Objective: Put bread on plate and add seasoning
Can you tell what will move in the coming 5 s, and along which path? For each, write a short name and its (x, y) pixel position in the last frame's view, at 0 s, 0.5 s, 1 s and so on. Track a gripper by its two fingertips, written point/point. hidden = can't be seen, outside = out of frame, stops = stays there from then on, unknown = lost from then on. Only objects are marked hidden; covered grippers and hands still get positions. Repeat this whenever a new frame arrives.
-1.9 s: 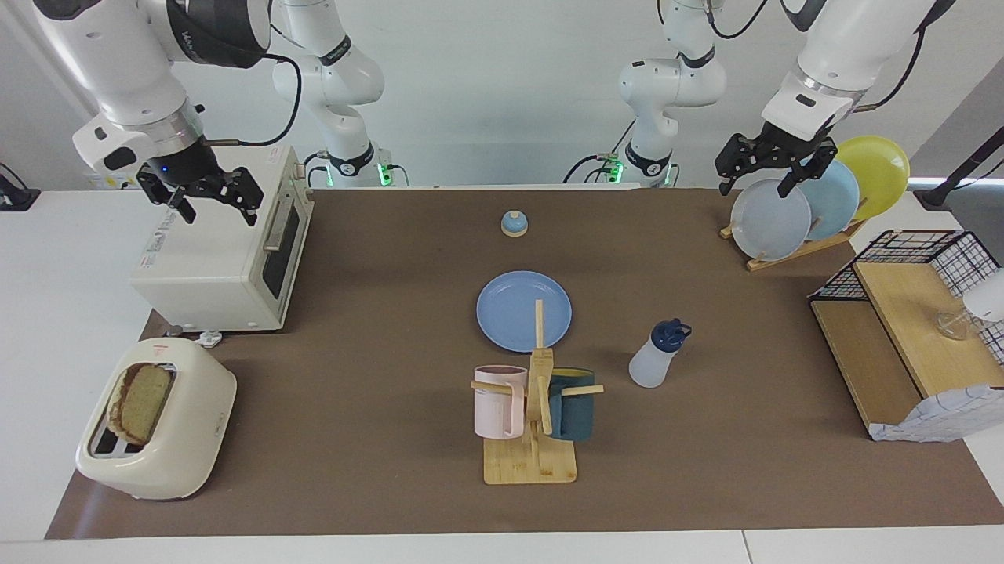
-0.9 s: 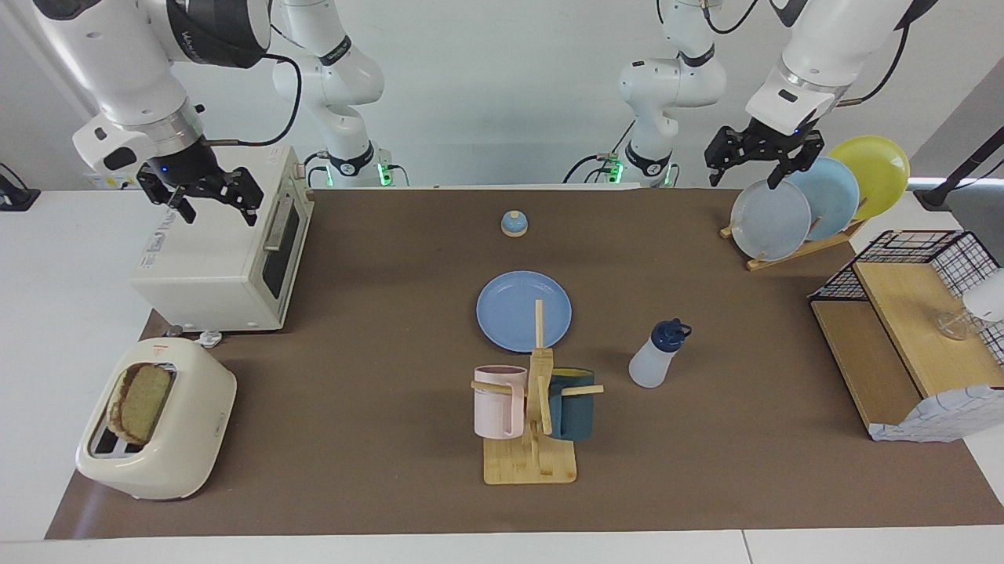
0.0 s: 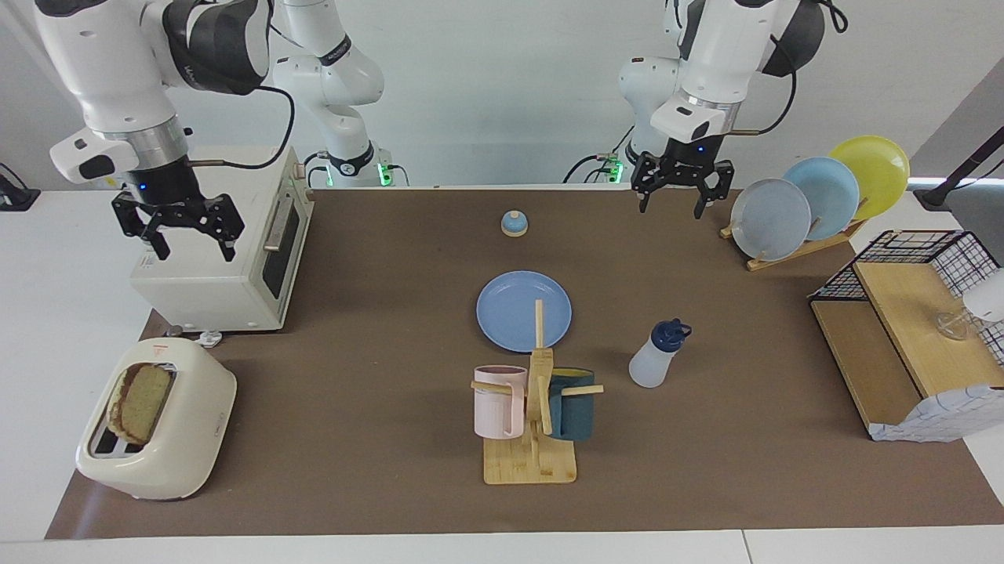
slice of bread: (140, 406) (140, 406) (140, 406) (137, 406) (149, 393) (220, 334) (320, 298) (427, 293) (503, 299) (532, 301) (527, 302)
robot's left gripper: (637, 212)/(687, 217) (619, 240)/(664, 243) (613, 261)/(656, 265) (606, 286)/(648, 291) (609, 301)/(651, 305) (612, 316)/(655, 321) (619, 322)/(663, 326) (631, 337)/(675, 340) (630, 347)/(674, 351) (637, 351)/(681, 354) (639, 355)/(683, 357)
robot's right gripper: (157, 265)/(219, 268) (112, 331)/(178, 333) (91, 369)/(156, 373) (95, 386)/(151, 388) (113, 386)/(122, 386) (170, 337)/(176, 337) (310, 281)/(315, 281) (428, 280)/(432, 279) (507, 283)/(510, 283) (532, 283)/(536, 282) (524, 289)/(527, 288)

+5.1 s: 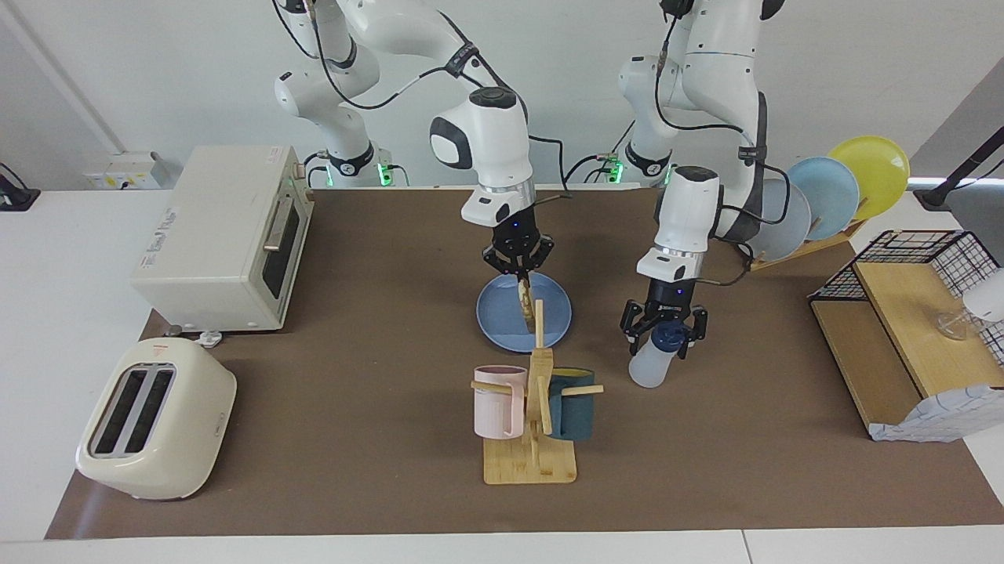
slice of bread: (525, 302) (524, 302) (518, 304) (512, 305) (511, 304) (500, 311) stops
seasoning bottle with blue cap: (657, 354) (653, 353) (655, 355) (657, 357) (657, 359) (658, 361) (670, 368) (679, 372) (665, 353) (659, 312) (636, 250)
robot's left gripper: (637, 355)/(681, 357) (623, 351)/(667, 355) (627, 357)/(671, 358) (635, 367)/(678, 365) (636, 370)/(677, 369) (645, 374)/(670, 374) (667, 383)/(688, 382) (668, 385)/(691, 384) (649, 366)/(672, 365) (642, 318)/(665, 320) (623, 253)/(646, 261)
robot's right gripper: (523, 289)/(527, 289) (520, 290)/(524, 289) (507, 291)/(511, 291) (496, 295)/(502, 295) (486, 295)/(512, 292) (473, 296)/(512, 293) (459, 293)/(500, 292) (352, 282)/(398, 287) (260, 217)/(317, 222) (229, 200)/(287, 203) (268, 198)/(322, 194)

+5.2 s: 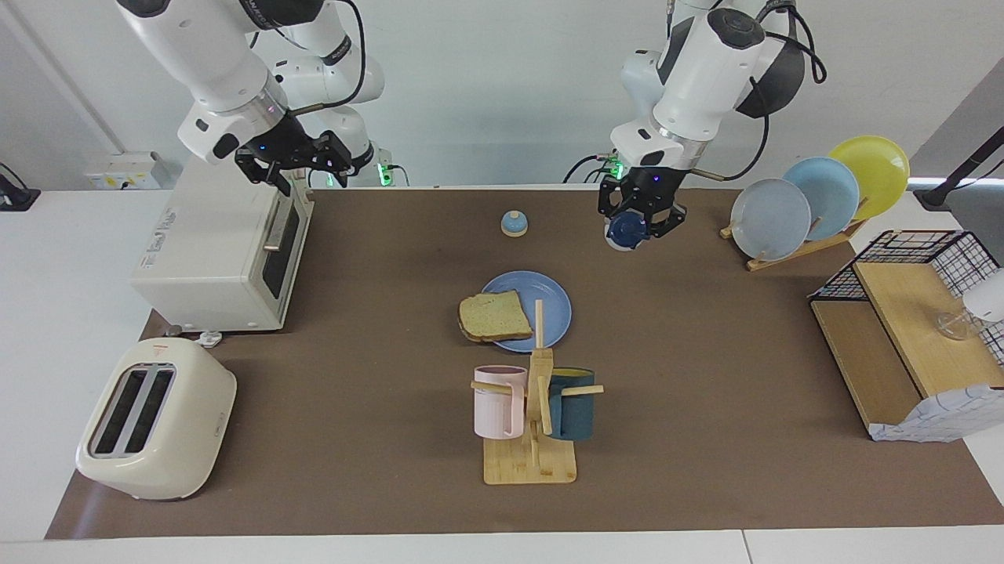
seasoning bottle with blue cap: (626, 229) (606, 203) (593, 193) (588, 186) (585, 179) stops
robot's left gripper: (612, 236)/(634, 246) (597, 205)/(612, 221) (585, 194)/(596, 212) (578, 184)/(585, 202) stops
robot's right gripper: (292, 192)/(344, 185) (367, 176)/(418, 159) (474, 141)/(523, 128) (520, 148)/(554, 139) (533, 150)/(561, 143) (534, 152)/(560, 146) (538, 151)/(561, 146) (539, 151)/(560, 146) (541, 156)/(561, 151) stops

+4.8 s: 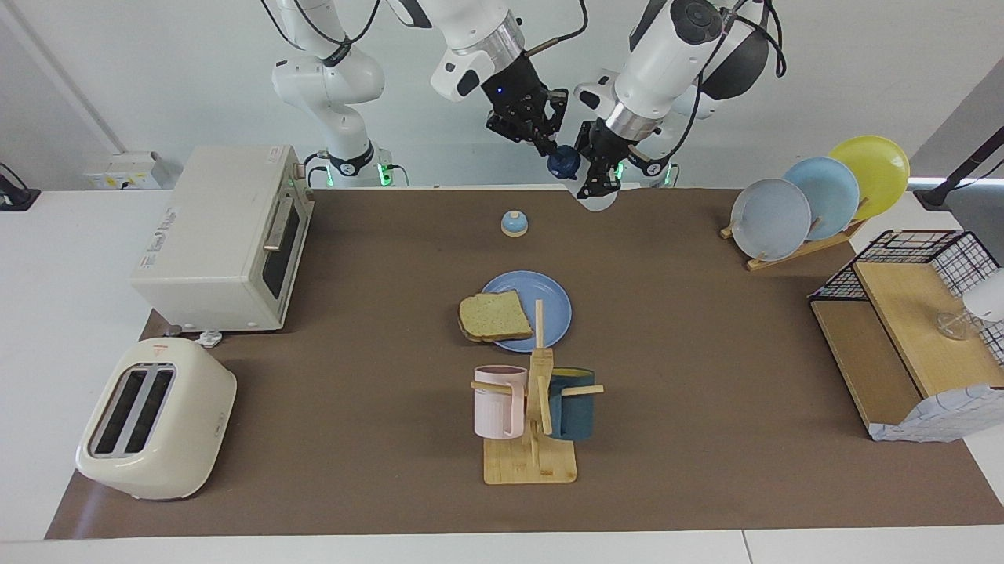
seasoning bottle with blue cap: (585, 179) (582, 178) (579, 177) (579, 177) (579, 177) (581, 183) (581, 201) (571, 235) (561, 255) (540, 265) (546, 272)
robot's left gripper: (576, 178)/(582, 196) (573, 178)/(580, 196) (571, 178)/(578, 196) (570, 178)/(577, 196) (572, 179)/(578, 197) (576, 186)/(583, 202) (578, 206)/(584, 221) (569, 246)/(574, 261) (567, 261)/(567, 274) (549, 268)/(546, 279) (560, 277)/(553, 288)
robot's right gripper: (548, 155)/(555, 153) (544, 158)/(551, 156) (541, 159)/(548, 158) (533, 162)/(538, 161) (504, 171)/(532, 167) (363, 207)/(416, 203) (228, 212)/(285, 213) (213, 206)/(269, 209) (212, 205)/(268, 208) stops

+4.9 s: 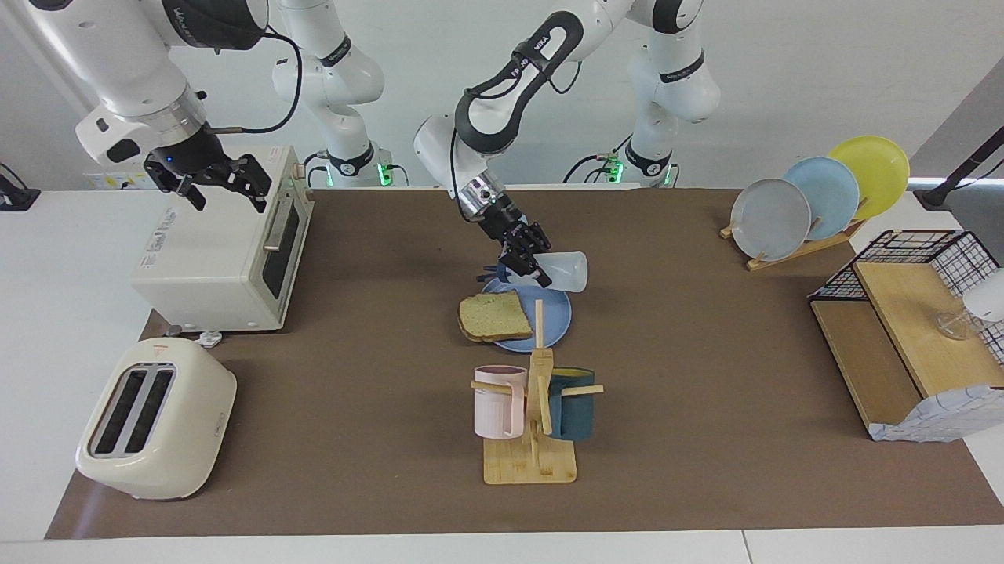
seasoning bottle with blue cap: (543, 271) (567, 282) (576, 295) (554, 282) (542, 268) (589, 297) (582, 301) (554, 279) (549, 271) (589, 295) (605, 285)
robot's left gripper: (557, 276)/(550, 287) (585, 288)/(575, 298) (614, 310)/(606, 322) (553, 279)/(543, 288) (537, 257)/(525, 265) (624, 314)/(618, 326) (570, 291)/(560, 301) (533, 259)/(522, 267) (591, 297)/(584, 308) (601, 301)/(599, 312) (616, 285)/(618, 295)

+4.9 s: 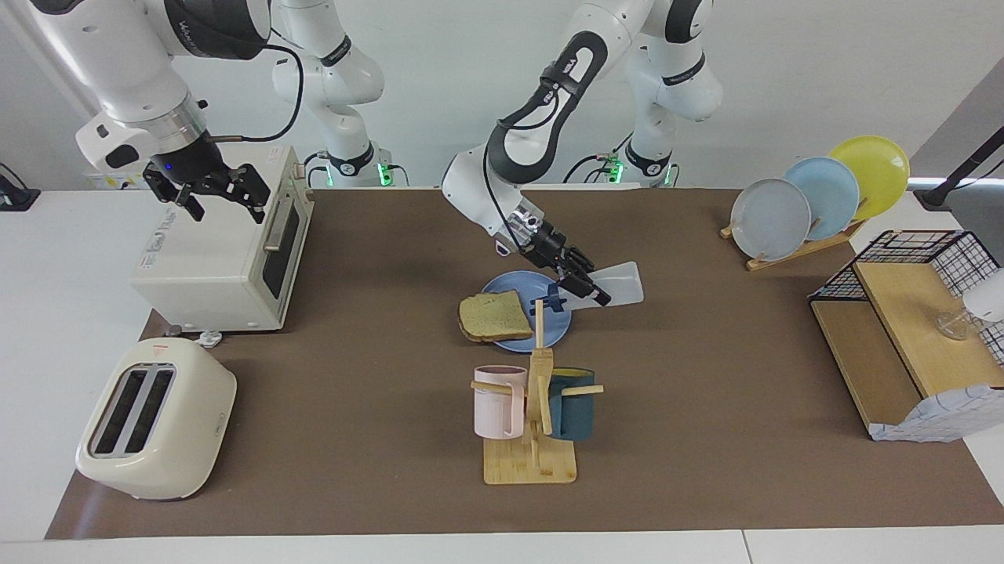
seasoning bottle with blue cap: (595, 288) (632, 276) (664, 275) (676, 292) (668, 304) (670, 308) (667, 318) (665, 332) stops
robot's left gripper: (609, 292)/(610, 303) (651, 266)/(661, 276) (661, 279)/(679, 289) (674, 300)/(698, 308) (650, 317)/(674, 320) (659, 321)/(681, 324) (652, 337)/(673, 340) (654, 346)/(675, 349) stops
robot's right gripper: (203, 217)/(259, 220) (203, 217)/(259, 220) (203, 217)/(259, 220) (207, 216)/(264, 218) (236, 220)/(293, 218) (259, 232)/(313, 228) (278, 242)/(330, 236) (309, 254)/(358, 244) (306, 262)/(356, 254) (242, 224)/(296, 223) (231, 221)/(285, 221)

